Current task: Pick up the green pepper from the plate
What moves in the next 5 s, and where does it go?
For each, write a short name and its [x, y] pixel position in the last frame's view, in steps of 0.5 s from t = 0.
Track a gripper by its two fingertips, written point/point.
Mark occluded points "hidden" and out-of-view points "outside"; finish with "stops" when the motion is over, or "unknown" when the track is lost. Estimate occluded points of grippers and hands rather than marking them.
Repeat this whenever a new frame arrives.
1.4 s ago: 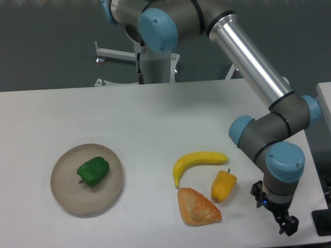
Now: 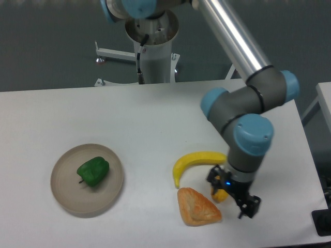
gripper: [242, 214]/[217, 192] [184, 199]/[159, 181] [144, 178]/[120, 161] [128, 168]/[104, 152] [114, 169]/[91, 153] [109, 172]/[88, 156] [105, 171]/[84, 154] [104, 169]/[83, 153] [104, 171]/[83, 155] [105, 172]/[83, 157] [96, 169]/[91, 166]

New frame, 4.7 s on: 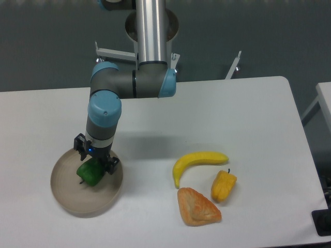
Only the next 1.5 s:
green pepper: [92, 171] [89, 171] [114, 172] [165, 171]
gripper: [102, 172]/[85, 160] [95, 168]/[91, 166] [117, 169]/[113, 166] [171, 168]/[167, 166]

